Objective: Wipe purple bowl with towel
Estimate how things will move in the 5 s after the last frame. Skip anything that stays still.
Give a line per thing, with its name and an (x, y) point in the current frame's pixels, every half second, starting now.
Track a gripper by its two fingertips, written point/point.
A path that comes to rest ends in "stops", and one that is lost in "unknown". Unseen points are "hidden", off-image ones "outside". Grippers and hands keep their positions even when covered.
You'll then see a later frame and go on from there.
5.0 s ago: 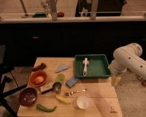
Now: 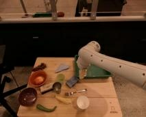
robot's right gripper: (81, 78)/(77, 63) (77, 77)/(74, 62) (75, 77)/(72, 62) (72, 76)/(69, 62) (70, 75)/(67, 62) (69, 75)/(66, 61) (68, 74)/(65, 62) (68, 74)/(65, 62) (69, 75)/(65, 63) (69, 76)/(65, 64) (69, 76)/(66, 66)

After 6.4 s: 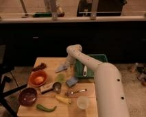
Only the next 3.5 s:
folded gray-blue towel: (62, 68) (61, 68) (61, 68) (60, 68) (60, 68) (59, 68) stops
robot's right gripper: (69, 75)/(64, 64) (68, 74)/(63, 64) (67, 74)/(63, 64) (67, 73)/(64, 63) (66, 71)/(64, 67) (65, 69)/(64, 69) (64, 67)/(63, 66) (64, 66)/(63, 66)

